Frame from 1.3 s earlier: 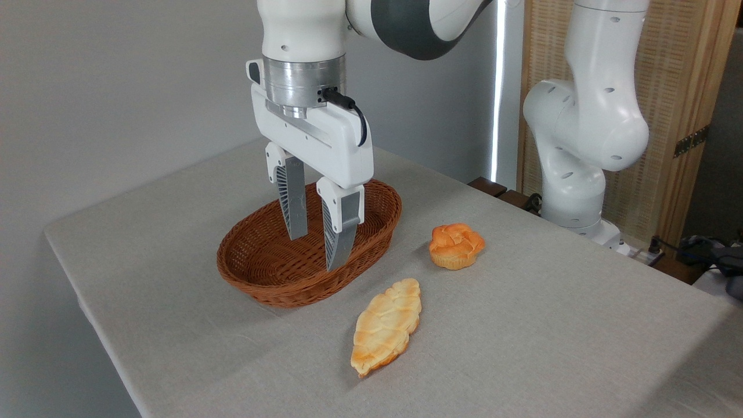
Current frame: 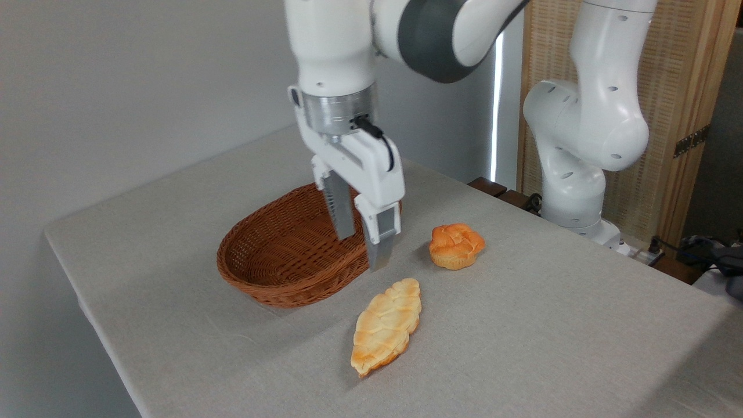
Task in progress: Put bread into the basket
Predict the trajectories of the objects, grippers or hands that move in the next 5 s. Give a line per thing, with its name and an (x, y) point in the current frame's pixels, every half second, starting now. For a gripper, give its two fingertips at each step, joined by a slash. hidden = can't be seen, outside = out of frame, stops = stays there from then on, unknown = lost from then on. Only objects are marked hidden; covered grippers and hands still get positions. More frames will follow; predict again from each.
round orange bread roll: (456, 246) (456, 246) (456, 246) (456, 246) (456, 246) (456, 246) (456, 246) (456, 246) (449, 239) (394, 210) (367, 228)
white gripper with gray fingers: (375, 271)/(344, 239) (426, 255)/(404, 222) (446, 258)/(443, 224) (454, 263)/(460, 227) (455, 264)/(464, 230) (455, 266)/(468, 232) (455, 265)/(468, 232) (456, 259)/(466, 234) (449, 248)/(457, 229) (396, 219)/(398, 203) (371, 229)/(371, 208)

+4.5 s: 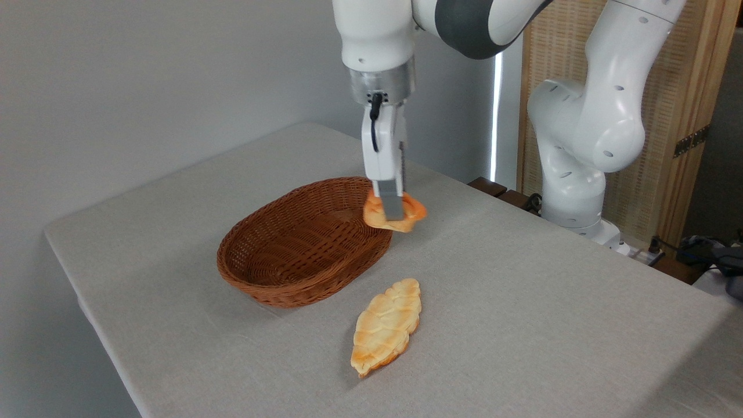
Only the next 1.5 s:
round orange bread roll: (394, 210) (367, 228) (341, 247) (325, 258)
white gripper with gray fingers: (396, 219)/(398, 203) (371, 229)/(371, 208) (346, 238)/(345, 213) (331, 244)/(329, 216)

